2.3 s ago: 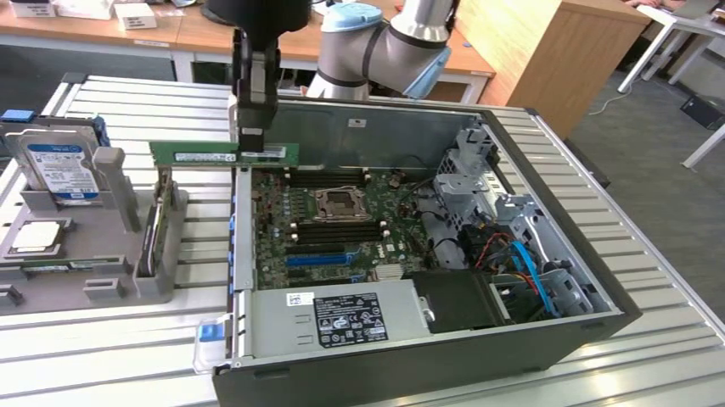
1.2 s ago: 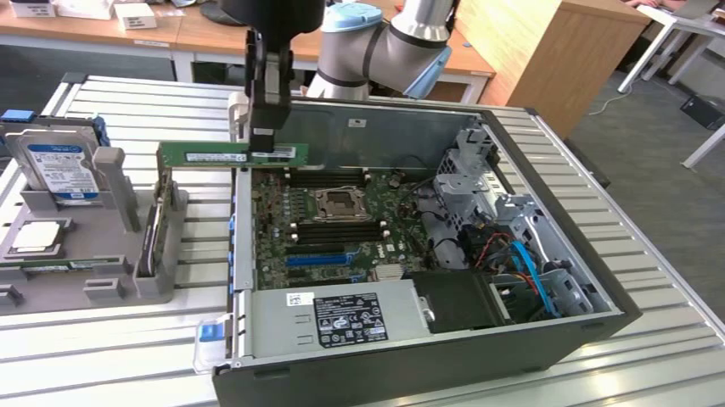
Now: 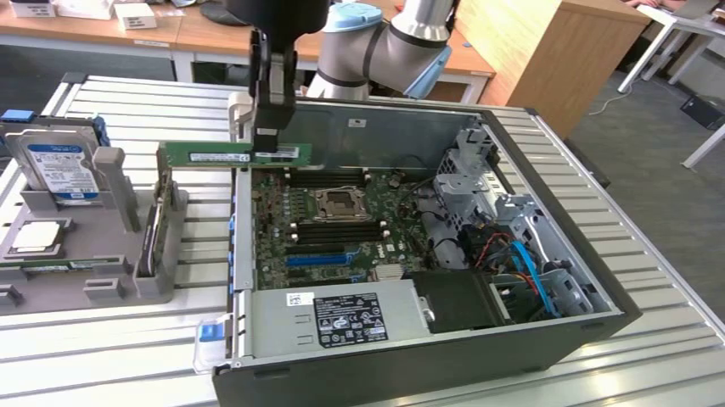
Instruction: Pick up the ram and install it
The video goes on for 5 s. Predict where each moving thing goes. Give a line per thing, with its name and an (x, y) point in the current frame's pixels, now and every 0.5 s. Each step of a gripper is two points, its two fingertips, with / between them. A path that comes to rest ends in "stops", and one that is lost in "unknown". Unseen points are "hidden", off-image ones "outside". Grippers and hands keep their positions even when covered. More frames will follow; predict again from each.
green RAM stick: (238, 155) (245, 155) (253, 155) (267, 156) (281, 156) (295, 156) (307, 156) (317, 157) (329, 157) (342, 157) (354, 158)
black robot gripper: (265, 151)/(265, 146) (272, 152)/(272, 146) (280, 153)/(280, 147) (294, 153)/(294, 147) (307, 153)/(307, 147) (321, 153)/(321, 148) (333, 154)/(333, 148) (343, 154)/(343, 148) (354, 154)/(354, 149) (367, 155)/(367, 149) (379, 155)/(379, 149)

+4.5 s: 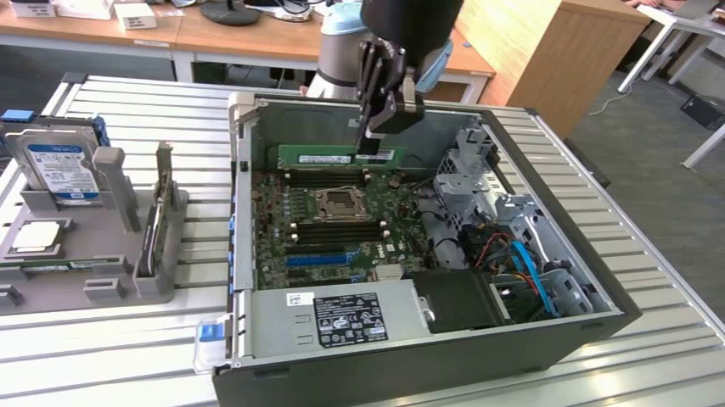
green RAM stick: (342, 157) (354, 158) (366, 158) (365, 160) (364, 163) (362, 169) (361, 174) (361, 174) (357, 165) (354, 160) (352, 157)
black robot gripper: (367, 155)/(367, 149) (379, 155)/(379, 149) (391, 155)/(391, 149) (390, 157)/(390, 151) (389, 160)/(389, 154) (387, 167)/(387, 161) (385, 172)/(385, 166) (384, 171)/(384, 166) (380, 162)/(380, 157) (377, 157)/(377, 152) (375, 154)/(375, 148)

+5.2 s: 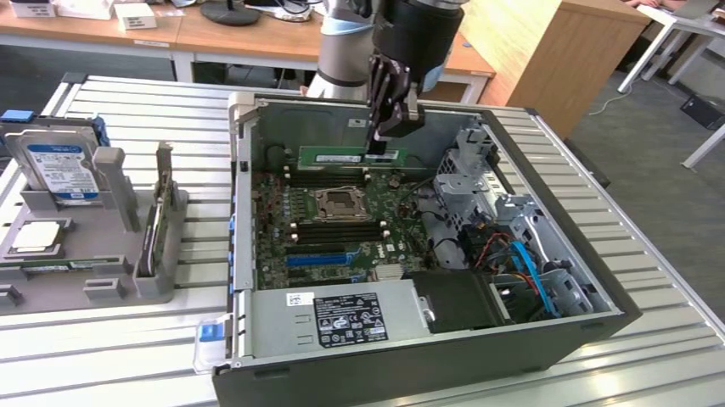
green RAM stick: (352, 157) (352, 163) (350, 168) (349, 174) (348, 177) (352, 177) (360, 177) (360, 180) (359, 184) (358, 190) (357, 194)
black robot gripper: (375, 155)/(375, 149) (373, 161)/(373, 155) (372, 166)/(372, 161) (370, 172)/(370, 166) (369, 174)/(369, 169) (373, 175)/(373, 170) (382, 175)/(382, 170) (382, 178)/(382, 172) (380, 182)/(380, 176) (378, 187)/(378, 182) (377, 192)/(377, 187)

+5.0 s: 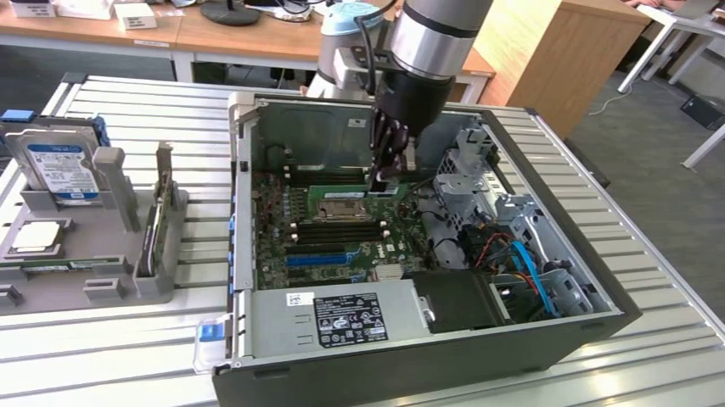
black robot gripper: (377, 192)/(377, 187) (376, 197)/(376, 191) (375, 199)/(375, 193) (375, 199)/(375, 193) (374, 197)/(374, 192) (373, 195)/(373, 191) (372, 194)/(372, 189) (371, 196)/(371, 191) (370, 200)/(370, 195) stops

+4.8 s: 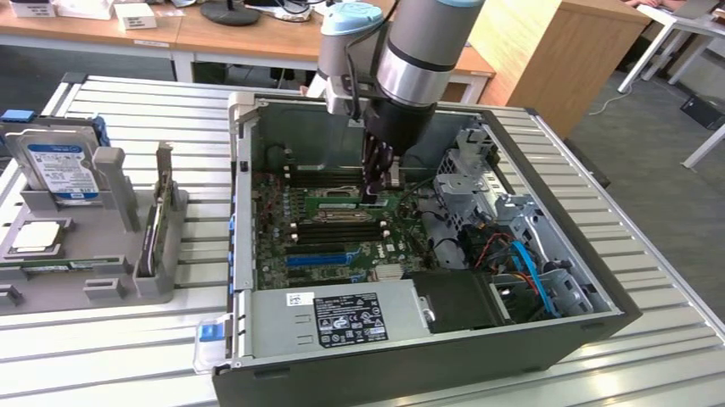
green RAM stick: (351, 206) (351, 206) (351, 207) (351, 208) (351, 209) (351, 209) (351, 208) (352, 205) (353, 198) (354, 191) (355, 185)
black robot gripper: (368, 203)/(368, 199) (368, 205)/(368, 200) (368, 206)/(368, 201) (367, 207)/(367, 202) (367, 208)/(367, 203) (367, 208)/(367, 203) (367, 207)/(367, 202) (369, 202)/(369, 198) (371, 195)/(371, 191) (373, 189)/(373, 184) (375, 183)/(375, 178)

